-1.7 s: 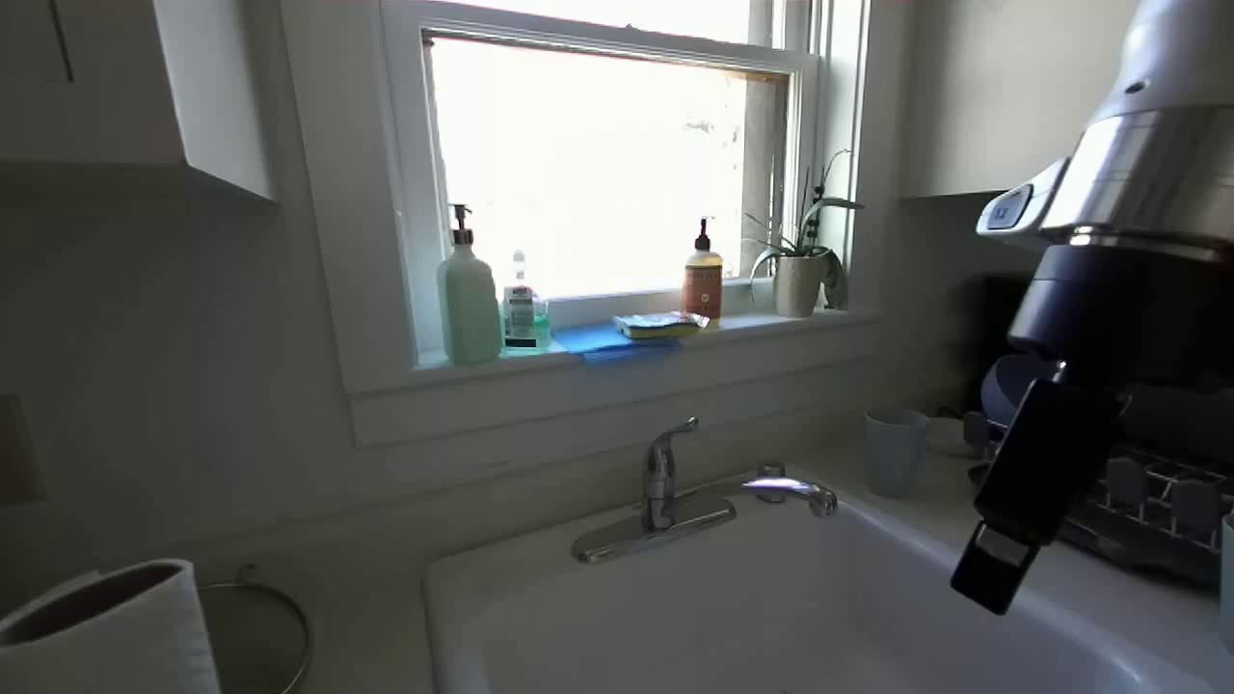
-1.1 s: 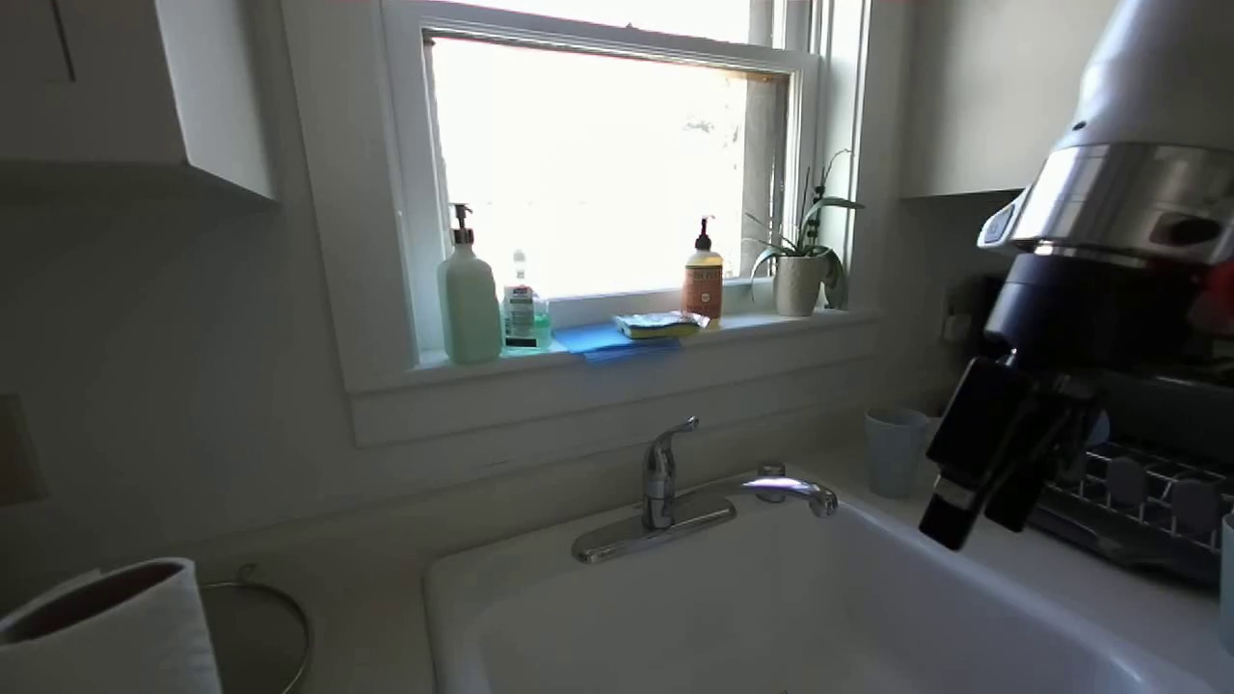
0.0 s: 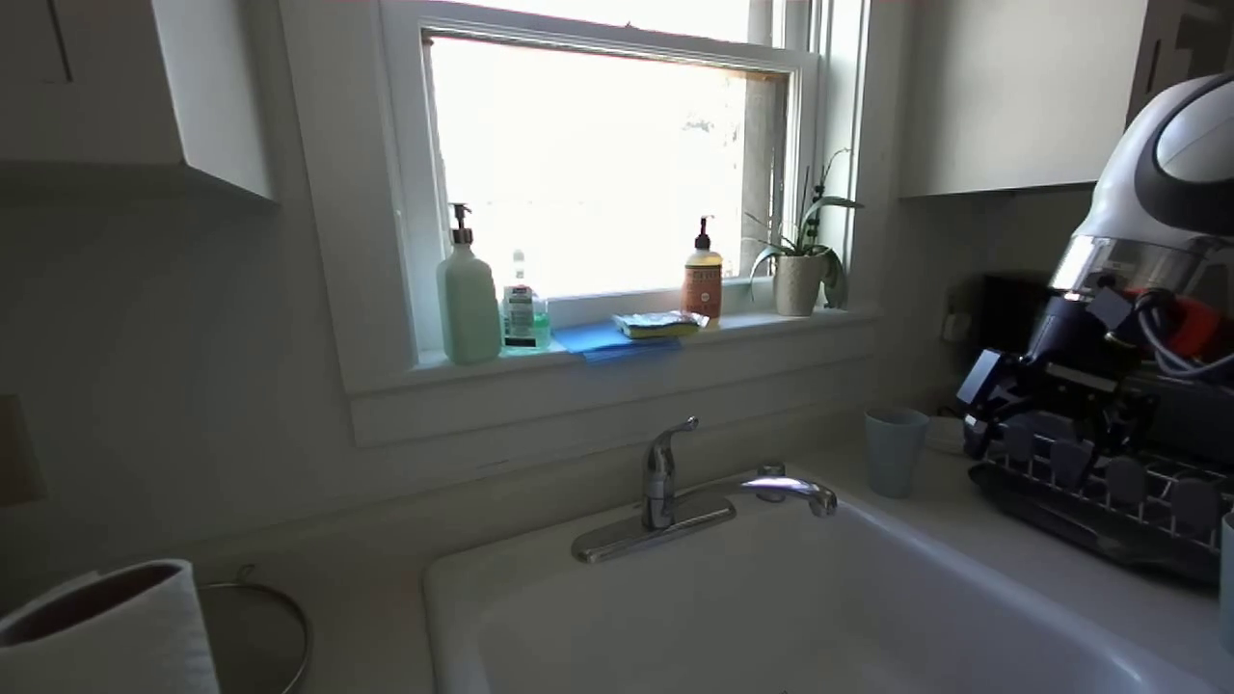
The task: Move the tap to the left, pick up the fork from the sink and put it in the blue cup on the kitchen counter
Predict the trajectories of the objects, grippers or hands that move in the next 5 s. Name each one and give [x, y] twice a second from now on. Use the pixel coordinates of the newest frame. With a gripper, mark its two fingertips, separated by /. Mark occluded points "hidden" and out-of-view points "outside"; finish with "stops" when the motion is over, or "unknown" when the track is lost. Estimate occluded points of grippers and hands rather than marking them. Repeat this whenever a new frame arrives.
chrome tap spout: [760, 490] [760, 490] [760, 490] [760, 490] [760, 490] [760, 490] [760, 490] [760, 490] [757, 491] [740, 499] [708, 515]
gripper: [1065, 485]/[975, 460] [1052, 516]/[957, 497] [1000, 574]/[908, 566] [950, 617]/[865, 617] [962, 596]/[878, 611] [966, 564]/[898, 591] [927, 504]/[868, 524] [870, 497]/[840, 501] [831, 522]/[831, 522] [791, 539]/[790, 539] [746, 538]/[745, 538]

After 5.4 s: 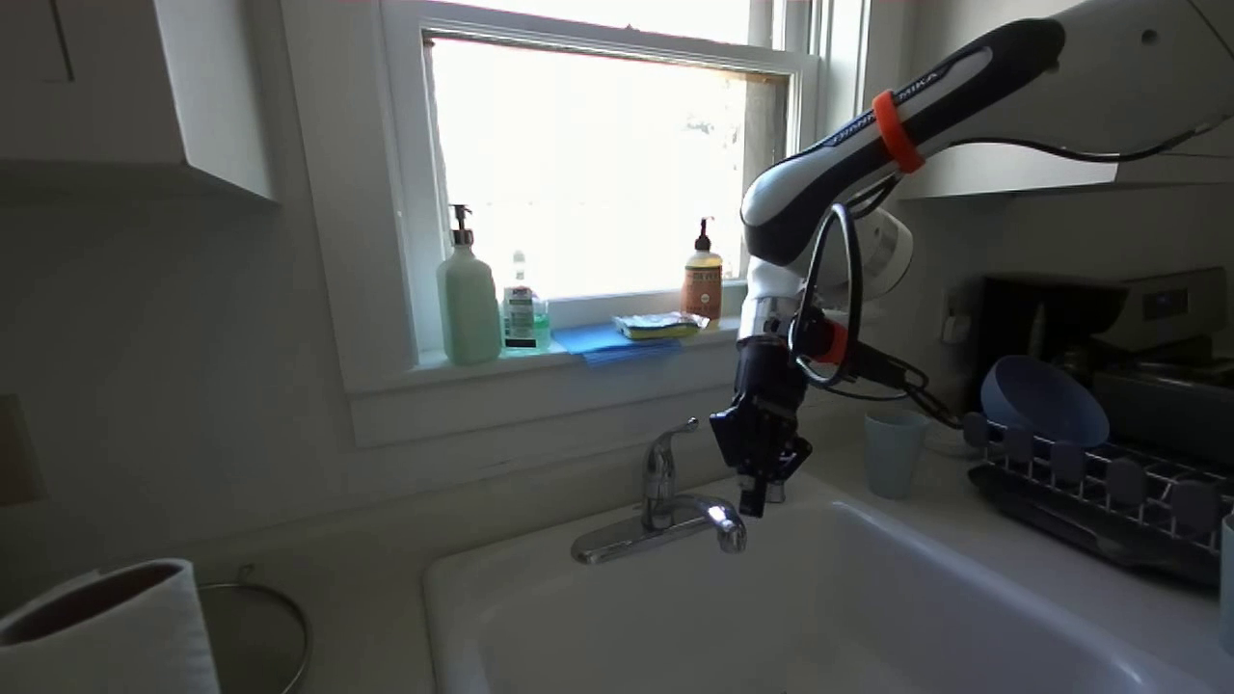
gripper: [753, 519]/[752, 519] [835, 506]/[808, 505] [877, 606]/[808, 609] [885, 623]/[809, 631] [895, 661]/[825, 676] [871, 668]/[807, 683] [850, 682]/outside [834, 684]/[769, 691] outside outside outside

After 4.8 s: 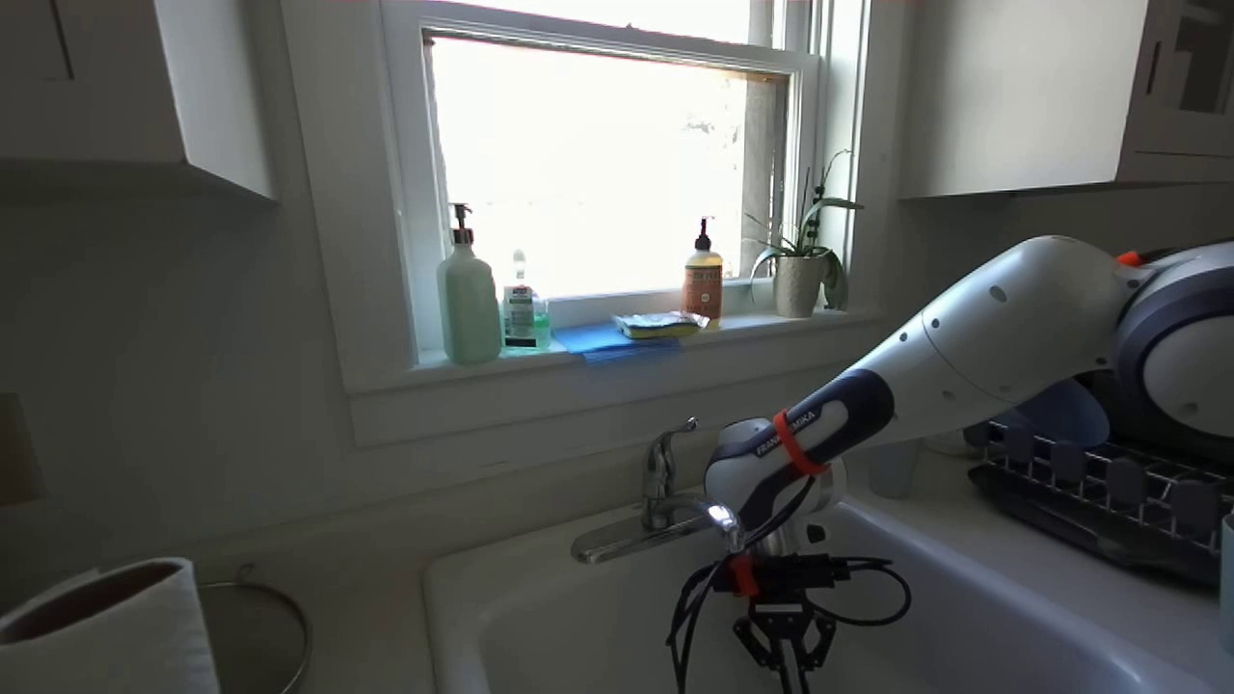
metal fork: hidden hidden hidden hidden [870, 644] [911, 586] [937, 514] [908, 421] [879, 328] [880, 323] [890, 351]
gripper: outside outside outside [809, 647]/[809, 647] [822, 576]/[822, 576] [850, 491]/[849, 491] [884, 437]/[883, 437] [858, 363]/[857, 363] [858, 244]/[857, 244] [885, 260]/[885, 260] [881, 285]/[881, 285]

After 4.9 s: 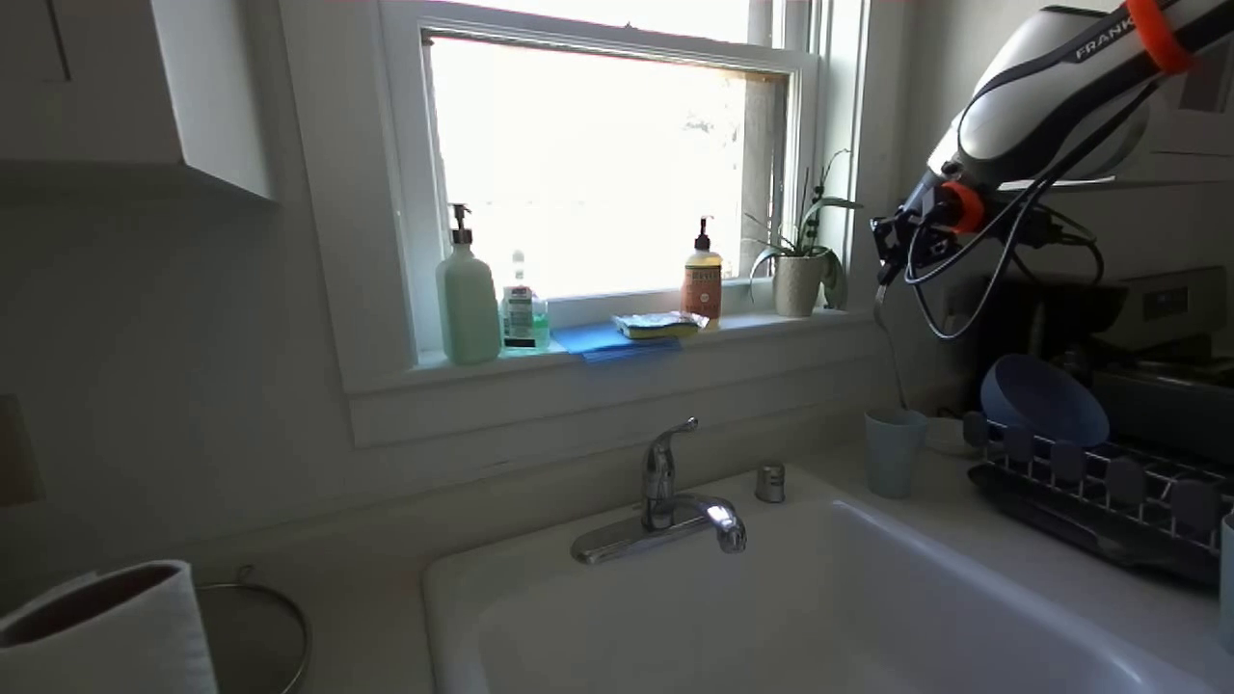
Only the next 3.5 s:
metal fork: [891, 347] [888, 379] [885, 411] [884, 418] [882, 424] stops
gripper: [883, 282]/[882, 281] [874, 322]/[874, 322] [875, 354]/[874, 353] [876, 367]/[876, 367] [888, 376]/[863, 372] [900, 365]/[846, 357] [929, 308]/[867, 306] [953, 270]/[888, 272]

